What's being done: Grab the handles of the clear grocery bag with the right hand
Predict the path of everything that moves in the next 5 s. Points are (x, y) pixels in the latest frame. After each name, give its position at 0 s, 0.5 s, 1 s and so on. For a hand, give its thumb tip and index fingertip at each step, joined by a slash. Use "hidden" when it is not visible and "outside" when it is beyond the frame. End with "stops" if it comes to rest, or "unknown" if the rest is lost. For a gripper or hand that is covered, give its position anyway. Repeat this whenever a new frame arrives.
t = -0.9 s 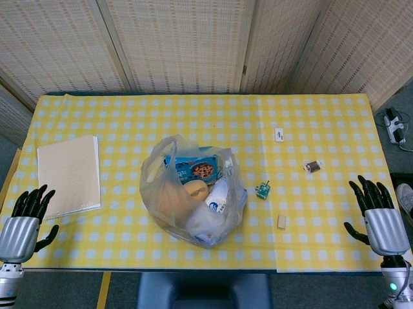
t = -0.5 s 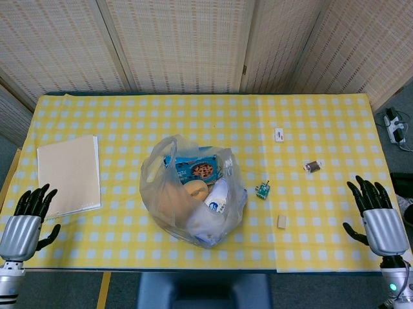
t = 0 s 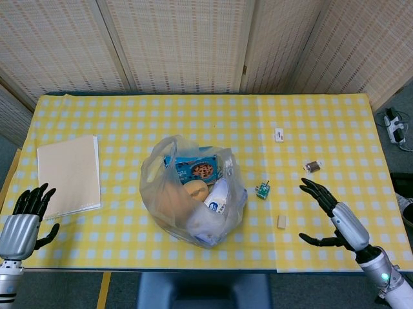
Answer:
left robot hand: (58, 224)/(55, 189) (54, 224)/(49, 189) (50, 225)/(44, 189) (48, 226)/(41, 189) (46, 226)/(38, 189) (43, 227)/(34, 190) (41, 228)/(33, 191) (39, 228)/(30, 191) (37, 229)/(26, 192) (35, 230)/(24, 192) (34, 230)/(23, 192)
right robot hand: (299, 234)/(300, 186) (274, 231)/(264, 180) (250, 227)/(232, 174) (232, 219)/(211, 166) (219, 212)/(198, 160) (204, 205)/(185, 156) (192, 200)/(173, 153) (177, 201)/(157, 155) (159, 198)/(138, 151) (146, 189)/(123, 147) (151, 169)/(149, 166)

